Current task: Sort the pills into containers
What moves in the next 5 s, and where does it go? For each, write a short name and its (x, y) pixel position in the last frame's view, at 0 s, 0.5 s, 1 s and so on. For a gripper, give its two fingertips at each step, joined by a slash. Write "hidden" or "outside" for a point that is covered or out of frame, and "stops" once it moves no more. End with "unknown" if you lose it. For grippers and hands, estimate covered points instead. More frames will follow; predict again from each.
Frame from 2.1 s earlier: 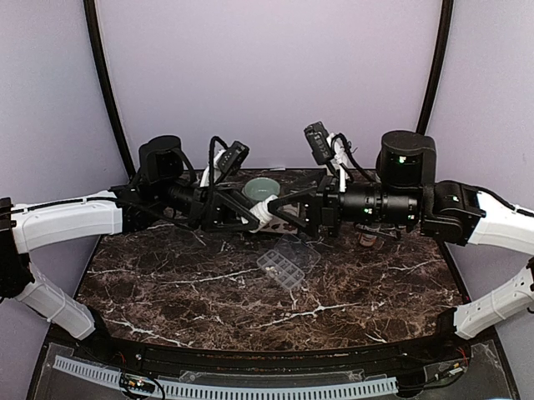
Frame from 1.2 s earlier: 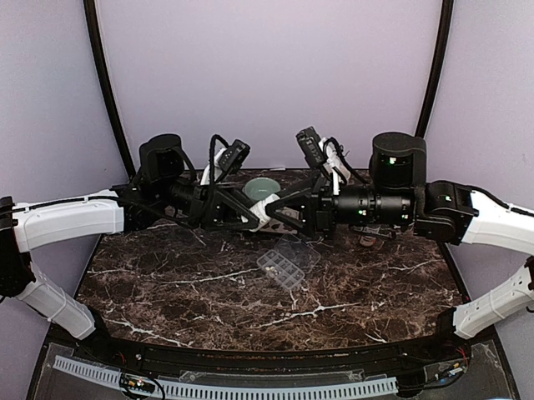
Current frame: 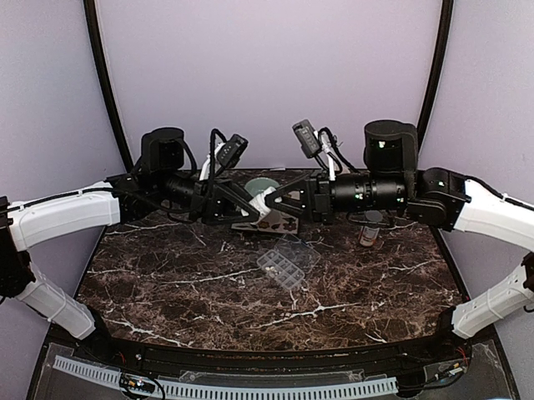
white pill bottle: (260, 204) (260, 201) (257, 202) (255, 199) (257, 195) (249, 182) (249, 183) (262, 203) (261, 209) stops
robot's left gripper: (264, 214)/(257, 218) (264, 208)/(263, 216) (258, 205)/(263, 217) (250, 198)/(260, 212) (253, 192)/(264, 206) (246, 182)/(257, 194) (250, 188)/(253, 196) (264, 218)/(258, 222) stops
robot's right gripper: (266, 200)/(271, 196) (264, 196)/(270, 193) (261, 196)/(268, 195) (255, 193)/(262, 193) (254, 184)/(266, 185) (263, 186)/(277, 183) (283, 199)/(295, 187) (278, 201)/(290, 187) (272, 204)/(282, 190) (265, 208)/(273, 197) (266, 204)/(270, 197)

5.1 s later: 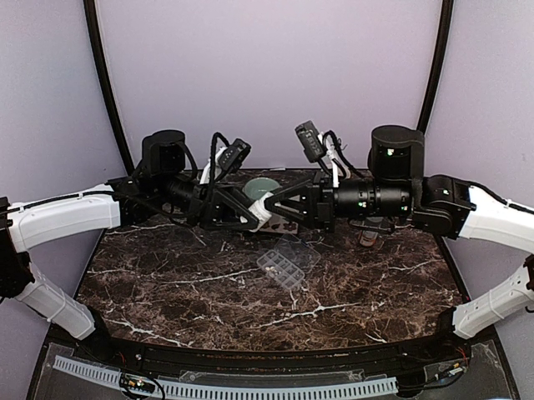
white pill bottle: (259, 210) (259, 207) (257, 202) (257, 197) (257, 190) (259, 187) (263, 193) (270, 204) (275, 214) (300, 223) (330, 233)
robot's left gripper: (264, 221)/(256, 225) (264, 217)/(257, 221) (259, 209)/(257, 217) (256, 199)/(262, 211) (253, 185)/(264, 199) (254, 183)/(266, 197) (257, 187)/(269, 200) (264, 206)/(276, 218) (271, 206)/(288, 223) (255, 206)/(275, 225) (248, 216)/(267, 234)
robot's right gripper: (266, 204)/(270, 198) (266, 197)/(270, 194) (261, 191)/(266, 190) (261, 188)/(267, 188) (260, 178)/(266, 179) (262, 175)/(268, 176) (264, 178)/(271, 179) (271, 198)/(278, 198) (275, 206)/(282, 206) (291, 209)/(300, 209) (328, 223)/(337, 222)

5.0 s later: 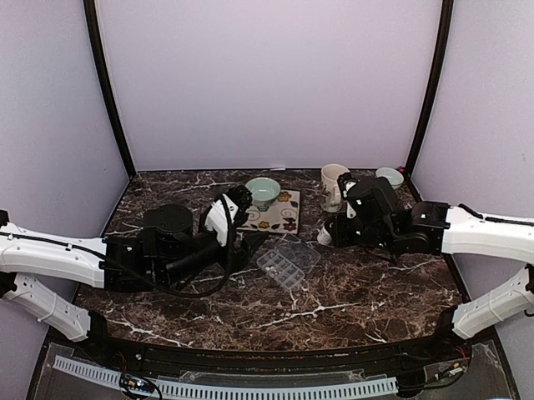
white pill bottle: (330, 233) hidden hidden hidden hidden hidden (342, 241) stops
robot's left gripper: (248, 216)/(267, 234) (245, 221)/(264, 238) (243, 225)/(261, 242) (242, 226)/(260, 243) (241, 227)/(259, 244) (241, 227)/(259, 244) (233, 219)/(250, 230) (233, 246)/(243, 248) (246, 268)/(248, 268) (256, 276)/(256, 276) (258, 282)/(259, 282)
robot's right gripper: (328, 223)/(337, 222) (342, 235)/(351, 233) (343, 234)/(352, 233) (341, 235)/(349, 234) (337, 236)/(351, 234) (336, 235)/(352, 233) (332, 219)/(351, 217) (313, 219)/(323, 217) (306, 229)/(314, 228) (306, 229)/(313, 227) (311, 235)/(318, 233)

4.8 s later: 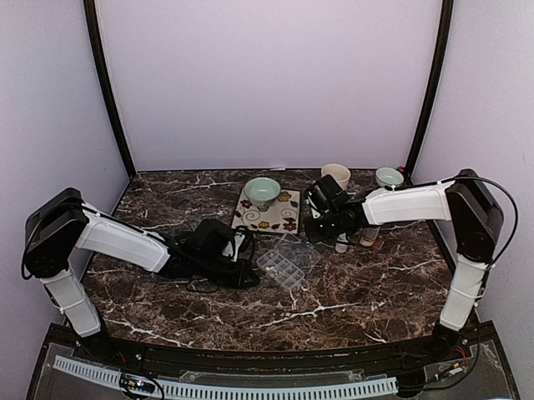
clear plastic pill organizer: (288, 262) (287, 262) (284, 263) (278, 267) (274, 267) (269, 267) (266, 270) (265, 272) (264, 274) stops
robot's left gripper: (258, 281)/(258, 282) (258, 283)/(258, 283) (256, 283)/(257, 283) (252, 288)/(253, 288) (253, 289)/(253, 289) (253, 289)/(253, 289) (253, 289)/(253, 289) (252, 289)/(253, 289) (250, 290)/(251, 290) (247, 291)/(248, 291) (244, 290)/(244, 290)
robot's right gripper: (310, 231)/(317, 229) (310, 241)/(318, 239) (304, 247)/(311, 244) (298, 251)/(305, 249) (291, 250)/(298, 247) (281, 249)/(289, 246) (273, 255)/(281, 252) (265, 257)/(274, 254) (261, 261)/(270, 259) (260, 271)/(269, 268) (257, 273)/(268, 269)

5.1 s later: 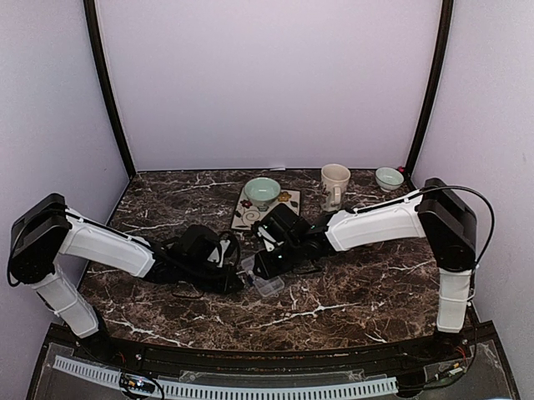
robot's left gripper: (242, 286)/(242, 286) (238, 280)/(240, 280) (239, 279)/(244, 280) (240, 277)/(250, 277) (241, 279)/(253, 278) (242, 279)/(254, 275) (242, 280)/(254, 274) (245, 279)/(255, 272) (248, 285)/(257, 278) (251, 283)/(256, 278) (256, 281)/(261, 277)
robot's right gripper: (255, 273)/(266, 269) (257, 272)/(272, 266) (262, 276)/(277, 268) (258, 277)/(274, 270) (259, 276)/(273, 270) (258, 275)/(272, 270) (259, 275)/(271, 270) (260, 275)/(271, 270) (260, 275)/(272, 271) (261, 274)/(273, 270) (266, 272)/(277, 269)

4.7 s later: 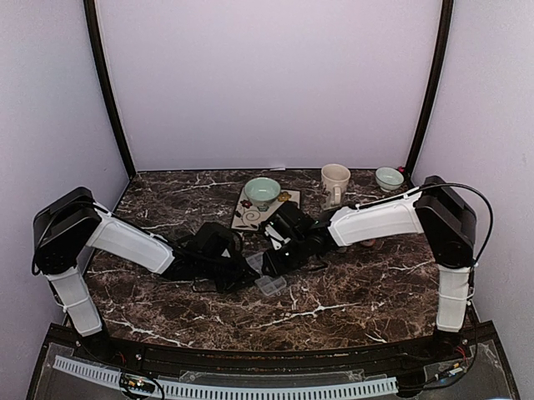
clear plastic pill organizer: (265, 273) (271, 271) (275, 269) (279, 266) (277, 266) (272, 268) (266, 270) (268, 268) (270, 266) (273, 264) (275, 263)
robot's left gripper: (253, 282)/(259, 277) (259, 280)/(264, 275) (263, 278)/(267, 273) (269, 276)/(273, 271) (267, 275)/(274, 268) (256, 279)/(266, 273) (245, 282)/(255, 276) (244, 279)/(245, 278) (250, 278)/(250, 277) (259, 273)/(259, 273) (262, 273)/(263, 273)
robot's right gripper: (264, 273)/(274, 269) (269, 271)/(279, 268) (272, 269)/(282, 266) (277, 267)/(287, 264) (276, 266)/(288, 263) (269, 268)/(279, 265) (266, 270)/(276, 268) (265, 271)/(276, 268) (265, 270)/(276, 268) (271, 265)/(281, 263) (273, 265)/(283, 263)

